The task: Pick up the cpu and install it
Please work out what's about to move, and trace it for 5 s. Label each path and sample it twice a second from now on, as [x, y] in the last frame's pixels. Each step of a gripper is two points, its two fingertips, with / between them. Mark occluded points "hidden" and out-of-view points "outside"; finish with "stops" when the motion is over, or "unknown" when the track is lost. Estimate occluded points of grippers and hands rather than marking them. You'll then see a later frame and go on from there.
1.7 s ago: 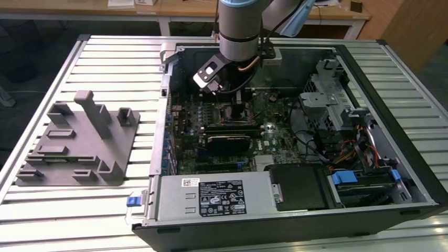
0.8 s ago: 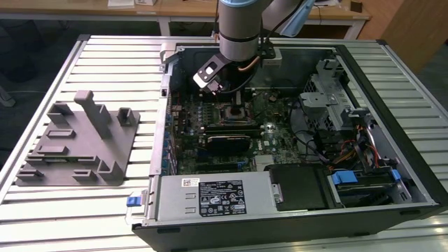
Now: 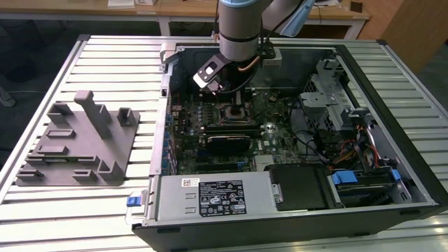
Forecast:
gripper: [235, 112]/[235, 112] [235, 113]/[235, 113] [235, 113]/[235, 113] [235, 113]/[235, 113] [235, 113]/[235, 113] [235, 114]/[235, 113] [235, 113]/[235, 113] [235, 111]/[235, 111] [236, 107]/[235, 107] [236, 103]/[236, 103] [237, 99]/[237, 99]

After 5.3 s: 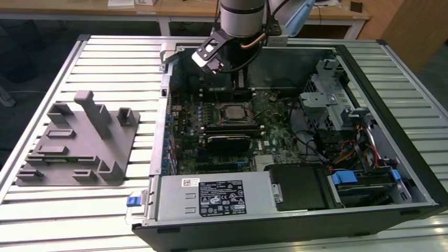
gripper: [237, 98]/[237, 98] [237, 98]/[237, 98] [237, 98]/[237, 98] [237, 98]/[237, 98] [237, 97]/[237, 97] [237, 94]/[237, 94] [238, 94]/[238, 94] [243, 94]/[243, 94] [251, 94]/[251, 94] [260, 94]/[260, 94] [268, 94]/[268, 94]

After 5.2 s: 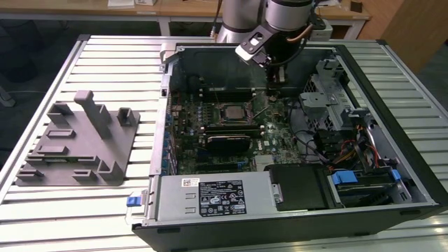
metal CPU socket cover: [258, 108] [258, 108] [258, 108] [258, 108] [258, 108] [258, 108] [257, 107] [253, 105] [248, 107] [241, 110] [236, 113]
gripper: [270, 94]/[270, 94] [273, 95]/[273, 94] [276, 96]/[276, 96] [276, 99]/[276, 99] [275, 101]/[275, 101] [274, 101]/[274, 101] [269, 101]/[269, 101] [262, 101]/[262, 101] [255, 101]/[255, 101] stops

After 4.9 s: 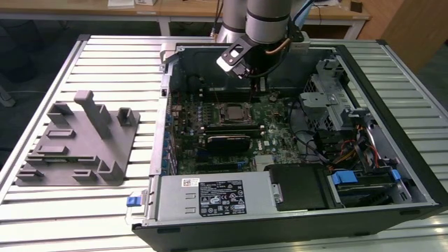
gripper: [254, 101]/[254, 101] [251, 101]/[251, 101] [246, 102]/[246, 102] [244, 103]/[244, 103] stops

